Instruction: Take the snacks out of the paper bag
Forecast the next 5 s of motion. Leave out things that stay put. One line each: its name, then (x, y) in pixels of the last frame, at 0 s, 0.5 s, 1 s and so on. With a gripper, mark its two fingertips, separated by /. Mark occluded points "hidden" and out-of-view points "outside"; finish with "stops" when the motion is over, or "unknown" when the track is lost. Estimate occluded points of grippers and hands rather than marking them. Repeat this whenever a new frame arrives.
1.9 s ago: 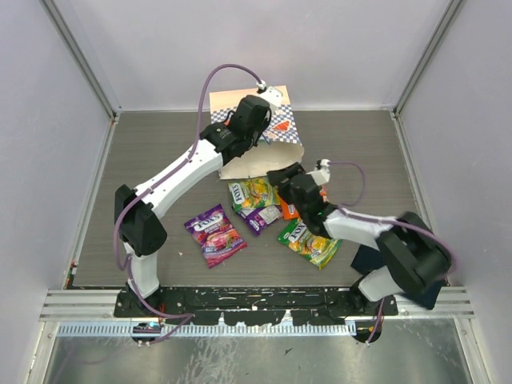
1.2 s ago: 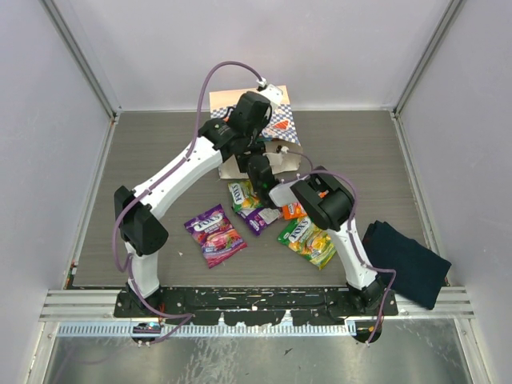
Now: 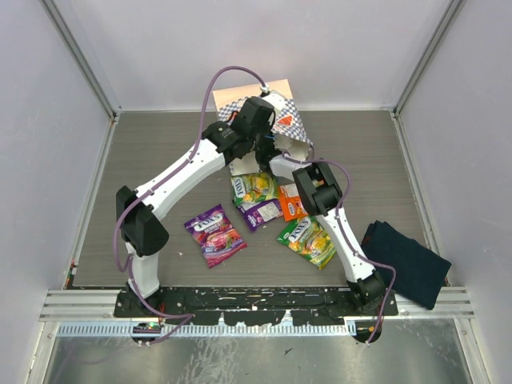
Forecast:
orange snack packet: hidden (264, 139) (259, 157) (248, 183) (236, 206) (238, 209) (239, 209) (239, 209) (239, 209) (242, 214) (243, 217)
green-yellow snack packet: (254, 189) (255, 188) (255, 188) (255, 189) (244, 178) (245, 178) (244, 178) (244, 180) (243, 181) (246, 183) (248, 185)
robot's left gripper: (251, 134)/(252, 134) (250, 133)/(251, 133) (248, 133)/(249, 133) (247, 136)/(247, 136) (243, 135)/(243, 135) stops
robot's right gripper: (253, 128)/(253, 129) (261, 149)/(262, 149) (254, 159)/(254, 159) (235, 183)/(235, 183) (213, 227)/(224, 231) (220, 202)/(236, 209) (251, 167)/(257, 180) (240, 132)/(241, 146) (241, 128)/(240, 142) (264, 128)/(265, 138) (262, 126)/(263, 128)

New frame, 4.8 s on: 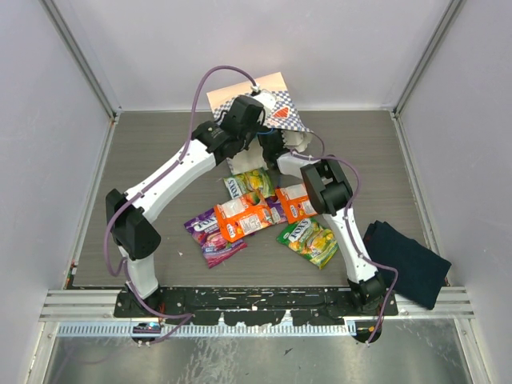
teal snack packet: hidden (256, 144) (258, 149) (259, 148) (260, 147) (262, 150) (267, 161) (282, 190) (292, 208) (297, 215) (297, 214)
robot's right gripper: (263, 127)/(263, 128) (262, 141)/(262, 144) (256, 144)/(262, 154) (258, 144)/(267, 155) (260, 149)/(269, 160) (265, 159)/(266, 159) (268, 168)/(268, 168) (283, 197)/(283, 197) (296, 215)/(310, 222) (279, 198)/(298, 207) (232, 190)/(244, 201)

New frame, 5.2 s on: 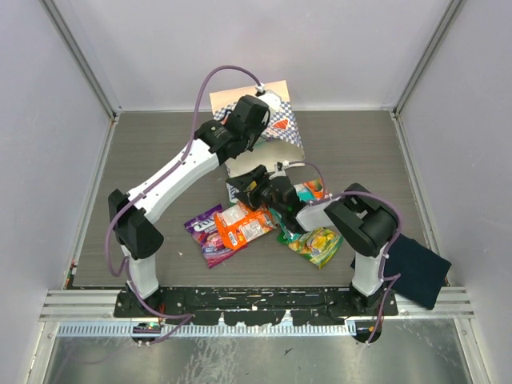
checkered paper bag: (258, 130) (256, 129) (251, 126) (247, 124) (241, 123) (240, 125) (239, 126) (235, 124) (222, 118) (213, 112) (210, 108)
teal snack packet: hidden hidden hidden hidden hidden hidden (241, 185) (246, 208) (249, 206) stops
green-yellow snack packet: (249, 190) (249, 190) (248, 190) (247, 190) (247, 191) (247, 191) (245, 190) (239, 189) (231, 189) stops
robot's left gripper: (246, 134)/(247, 134) (245, 131)/(245, 132) (245, 132)/(246, 132) (246, 132)/(247, 133) (249, 136)/(249, 137) (246, 137)/(246, 137) (234, 124)/(235, 125) (201, 100)/(202, 100) (172, 77)/(173, 78) (161, 76)/(162, 76) (160, 72)/(162, 73)
robot's right gripper: (228, 180)/(236, 193) (237, 151)/(240, 166) (238, 134)/(243, 151) (242, 135)/(248, 149) (236, 140)/(236, 140) (246, 155)/(246, 155) (255, 177)/(255, 177) (261, 193)/(283, 200) (245, 139)/(268, 143) (231, 153)/(246, 152) (231, 125)/(232, 125)

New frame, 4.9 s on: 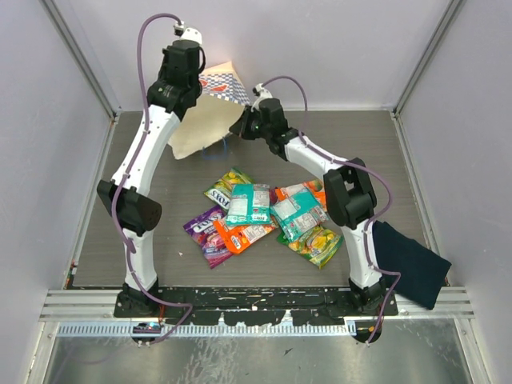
checkered paper bag: (210, 108) (217, 105) (259, 103) (325, 98) (367, 101) (368, 102) (371, 99) (370, 96) (376, 92) (374, 94) (373, 95)
robot's left gripper: (160, 73)/(162, 73) (143, 56)/(176, 67) (106, 65)/(148, 66) (155, 101)/(188, 104) (164, 111)/(195, 114) (168, 141)/(197, 142) (171, 148)/(200, 149) (170, 150)/(199, 152) (177, 152)/(205, 156) (200, 178)/(226, 182) (224, 192)/(241, 192)
robot's right gripper: (231, 129)/(232, 129) (242, 107)/(242, 107) (294, 79)/(294, 79) (353, 77)/(353, 78) (388, 85)/(391, 108) (327, 95)/(352, 110) (323, 127)/(349, 132) (335, 108)/(350, 114) (342, 102)/(350, 105) (326, 117)/(351, 130) (278, 177)/(291, 182)

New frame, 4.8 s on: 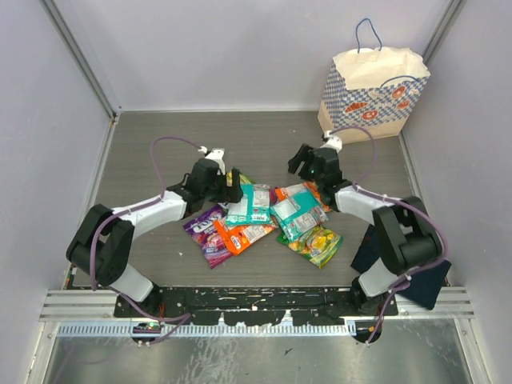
robot's left gripper: (219, 191)/(242, 193) (227, 190)/(242, 190) (224, 190)/(240, 190) (231, 190)/(232, 190) (228, 184)/(229, 184) (206, 168)/(207, 168) (215, 174)/(231, 176) (231, 191)/(242, 192) (240, 192)/(240, 192) (228, 179)/(240, 180) (228, 188)/(243, 189)
robot's right gripper: (289, 162)/(307, 167) (265, 178)/(276, 182) (257, 148)/(273, 153) (254, 146)/(269, 152) (254, 146)/(269, 152) (254, 144)/(269, 150) (252, 143)/(267, 148) (251, 142)/(267, 146) (254, 142)/(271, 146) (269, 172)/(285, 180) (264, 177)/(277, 188)

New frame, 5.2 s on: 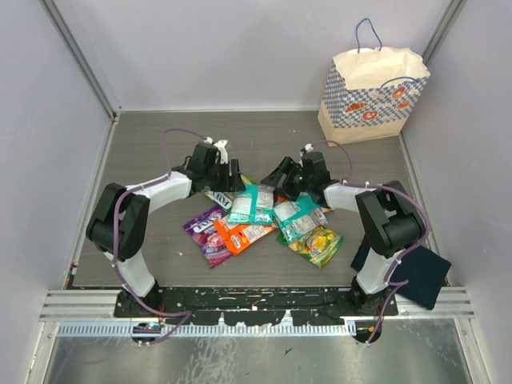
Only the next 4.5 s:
teal snack packet: (252, 204) (251, 192) (262, 164) hidden (246, 173) (245, 171) (234, 162) (214, 156) (200, 154) (200, 156)
robot's left gripper: (231, 188)/(245, 188) (240, 184)/(241, 184) (214, 137)/(238, 137) (202, 134)/(227, 132) (205, 139)/(228, 149) (251, 155)/(262, 173) (228, 155)/(239, 161) (182, 150)/(200, 151) (183, 145)/(199, 148) (193, 169)/(194, 169)
robot's right gripper: (262, 182)/(273, 192) (265, 184)/(265, 184) (268, 144)/(268, 144) (244, 146)/(255, 140) (274, 136)/(299, 129) (285, 142)/(304, 141) (292, 140)/(308, 141) (291, 141)/(305, 142) (288, 143)/(301, 145) (287, 143)/(300, 145)

